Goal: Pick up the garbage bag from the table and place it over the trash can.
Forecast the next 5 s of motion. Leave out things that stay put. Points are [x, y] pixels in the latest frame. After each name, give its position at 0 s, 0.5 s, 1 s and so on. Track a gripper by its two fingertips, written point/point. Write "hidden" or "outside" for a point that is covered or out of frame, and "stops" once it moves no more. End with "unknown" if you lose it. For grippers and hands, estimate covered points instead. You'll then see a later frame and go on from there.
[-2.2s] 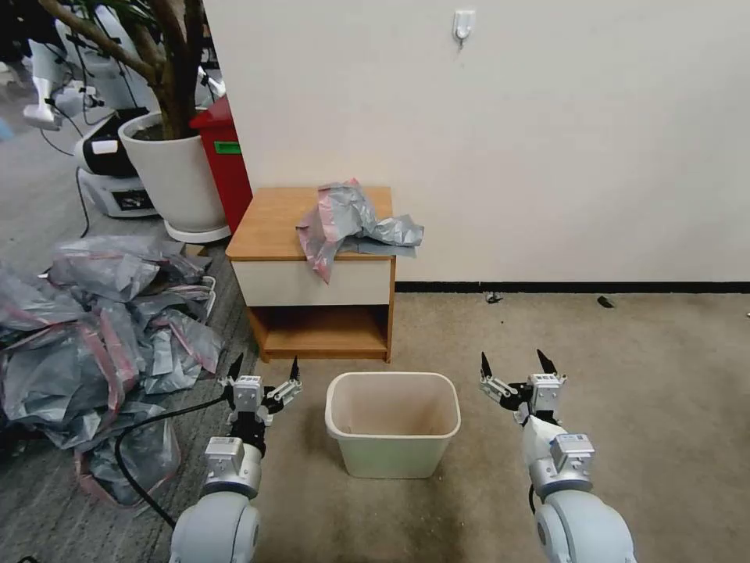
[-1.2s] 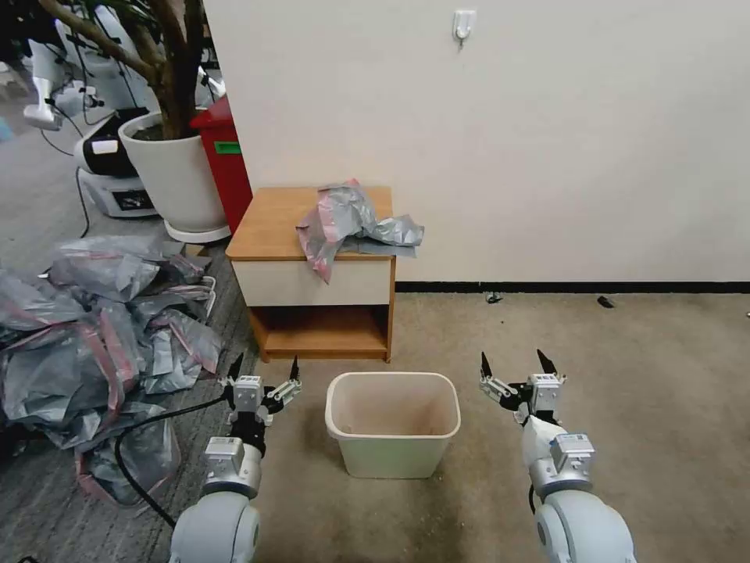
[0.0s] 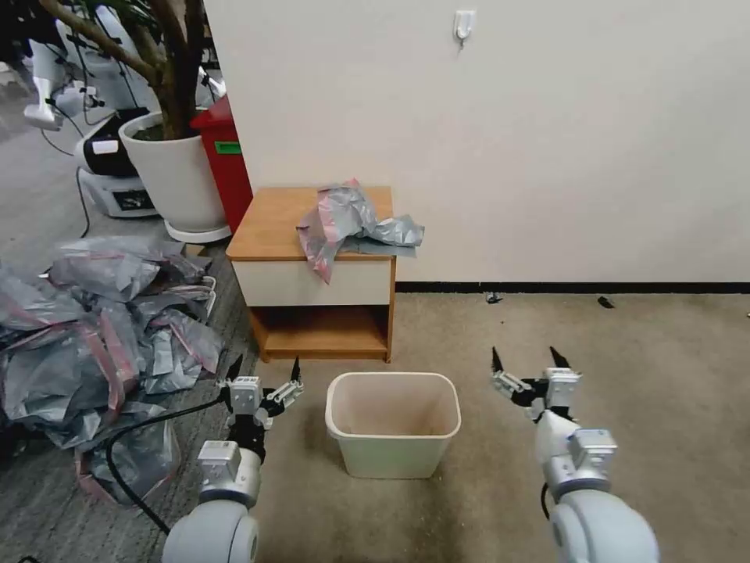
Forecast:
robot's left gripper: [243, 358]/[298, 359] [237, 356]/[297, 353] [236, 357]/[294, 355] [224, 366]/[282, 362] [207, 374]/[265, 366] [189, 379]/[248, 370] [189, 382]/[247, 373] [189, 385]/[247, 375] [188, 388]/[246, 377] [186, 390]/[244, 379] [181, 394]/[240, 382]
robot's right gripper: [550, 350]/[494, 350] [582, 336]/[520, 331] [555, 317]/[500, 312] [461, 304]/[440, 273] [416, 274]/[414, 233] [406, 276]/[399, 238] [413, 264]/[406, 227] [414, 258]/[405, 220] [403, 254]/[394, 217] [400, 241]/[394, 219] [398, 231]/[397, 228]

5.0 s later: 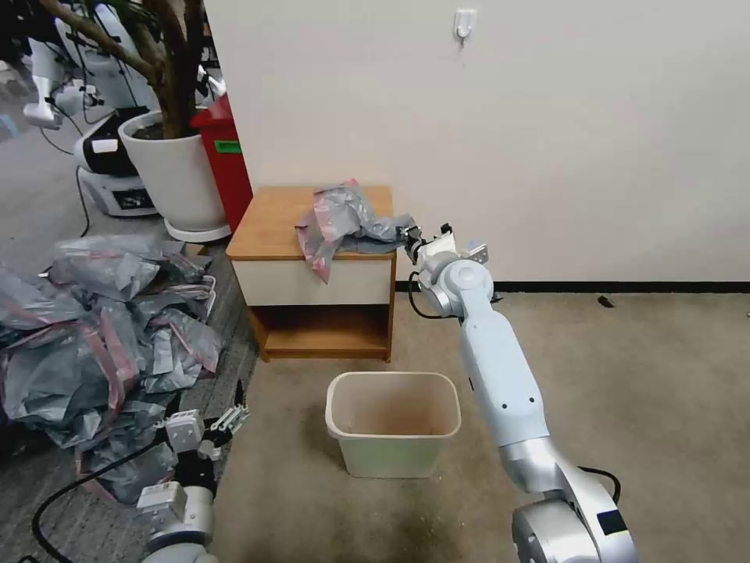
gray garbage bag with pink drawstring: [349, 229] [341, 235] [342, 286] [314, 395] [316, 415] [323, 416] [323, 415] [328, 417] [332, 418] [336, 419] [345, 420]
robot's left gripper: [181, 394]/[240, 382] [174, 391]/[234, 381] [178, 387]/[237, 378] [180, 388]/[239, 377] [180, 384]/[239, 373] [187, 382]/[246, 372] [203, 380]/[260, 372] [246, 365]/[298, 363] [264, 403]/[310, 409] [281, 412]/[327, 418] [287, 405]/[333, 410]
robot's right gripper: [398, 231]/[397, 228] [390, 227]/[390, 227] [405, 255]/[405, 255] [364, 369]/[364, 369] [377, 382]/[377, 382] [397, 389]/[383, 386] [425, 387]/[387, 383] [460, 350]/[414, 346] [471, 348]/[425, 341] [479, 349]/[433, 341] [482, 351]/[436, 343]

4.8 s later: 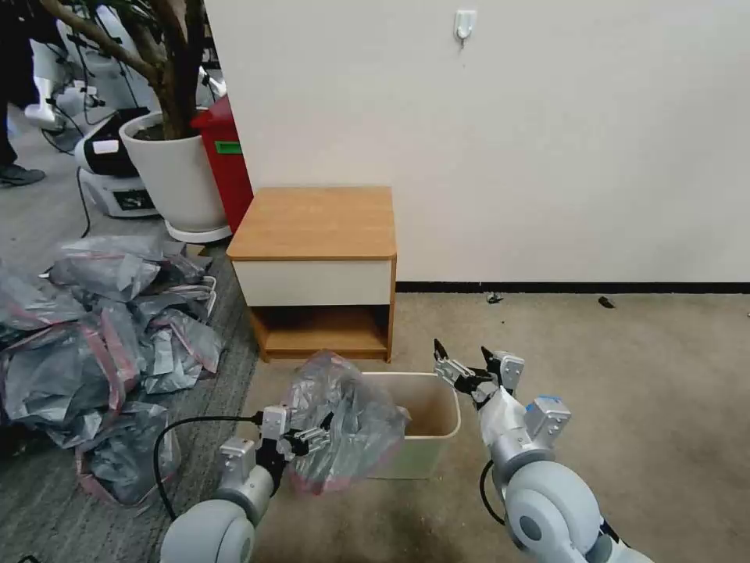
gray garbage bag with pink drawstring: [343, 421] [348, 418] [347, 415] [347, 414] [348, 414] [355, 411] [365, 410] [367, 411] [365, 411] stops
robot's left gripper: [286, 408]/[332, 414] [289, 403]/[334, 407] [295, 393]/[340, 394] [282, 398]/[328, 401] [293, 397]/[337, 401] [308, 400]/[342, 403] [322, 408]/[347, 409] [328, 410]/[341, 410] [335, 408]/[337, 408] [334, 401]/[335, 401] [339, 396]/[340, 397]
robot's right gripper: [483, 350]/[437, 341] [482, 352]/[437, 343] [484, 355]/[439, 345] [489, 357]/[444, 347] [494, 358]/[449, 347] [494, 359]/[450, 347] [494, 359]/[452, 348] [492, 358]/[450, 346] [480, 337]/[435, 337] [413, 360]/[376, 398] [397, 378]/[367, 420]

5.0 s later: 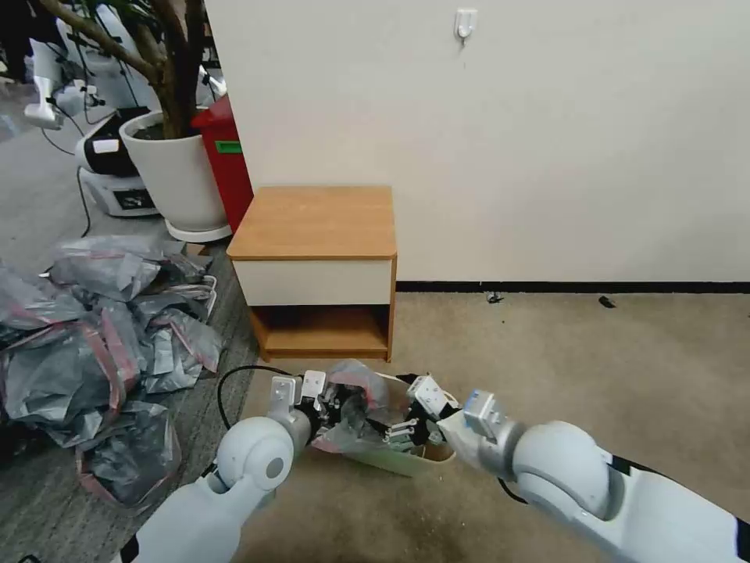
gray garbage bag with pink drawstring: [360, 409] [362, 408] [364, 406] [365, 400] [367, 394] [367, 388] [366, 383] [361, 382] [360, 354] [362, 349] [349, 342]
cream plastic trash can: [390, 422] [391, 420] [392, 419] [393, 423] [393, 425] [387, 417] [373, 395] [363, 382] [357, 350] [358, 345] [345, 338]
robot's left gripper: [339, 396]/[340, 397] [339, 393]/[341, 393] [340, 393]/[341, 393] [339, 393]/[340, 394] [339, 400]/[341, 400] [339, 393]/[340, 394] [317, 361]/[319, 361] [309, 349]/[310, 348] [304, 339]/[306, 339] [304, 339]/[305, 339] [291, 338]/[292, 338]
robot's right gripper: [397, 378]/[367, 420] [392, 389]/[372, 415] [386, 396]/[379, 404] [375, 390]/[375, 390] [379, 356]/[379, 356] [401, 356]/[400, 356] [421, 356]/[421, 356] [429, 366]/[429, 366] [440, 377]/[430, 380] [478, 355]/[444, 366] [468, 334]/[435, 308]

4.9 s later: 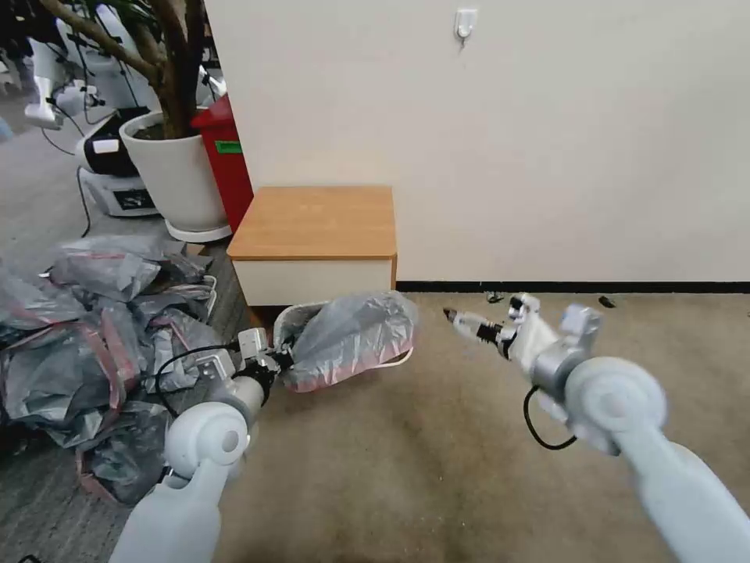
robot's left gripper: [291, 338]/[292, 337] [291, 342]/[292, 342] [295, 345]/[296, 344] [298, 344]/[299, 344] [298, 343]/[299, 343] [300, 343]/[301, 343] stops
robot's right gripper: [482, 326]/[444, 308] [409, 366]/[385, 329] [404, 362]/[379, 327] [407, 361]/[380, 328] [407, 364]/[379, 331] [406, 365]/[378, 333] [400, 359]/[376, 328] [391, 350]/[369, 320] [381, 337]/[365, 313] [377, 327]/[373, 321] [380, 325]/[380, 325]

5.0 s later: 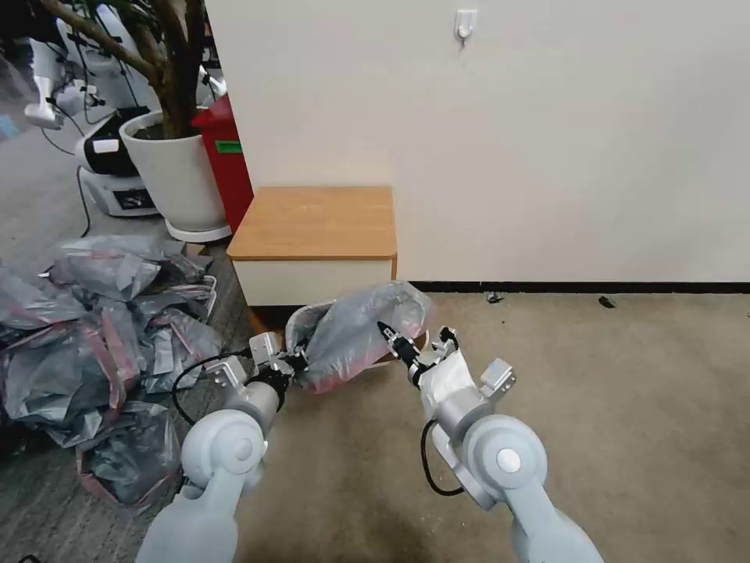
gray garbage bag with pink drawstring: [361, 335] [358, 330] [355, 326] [356, 327] [361, 332] [353, 336] [351, 339] [347, 342] [334, 352] [332, 360] [335, 364]
cream plastic trash can: [356, 334] [352, 328] [349, 323] [353, 321] [357, 326] [349, 331] [347, 335] [344, 338] [330, 347] [325, 353] [327, 355]
robot's left gripper: [305, 340]/[306, 340] [303, 338]/[304, 337] [302, 339]/[303, 339] [300, 340]/[301, 339] [308, 348]/[308, 347] [299, 350]/[300, 349] [298, 346]/[299, 346] [297, 344]/[298, 344] [279, 344]/[280, 343] [280, 340]/[281, 340] [283, 338]/[284, 338]
robot's right gripper: [380, 325]/[380, 325] [387, 321]/[387, 321] [394, 332]/[394, 331] [406, 346]/[406, 346] [410, 349]/[410, 349] [416, 357]/[406, 354] [429, 368]/[398, 363] [446, 368]/[410, 359] [440, 352]/[416, 353] [419, 362]/[405, 371] [410, 352]/[398, 363]

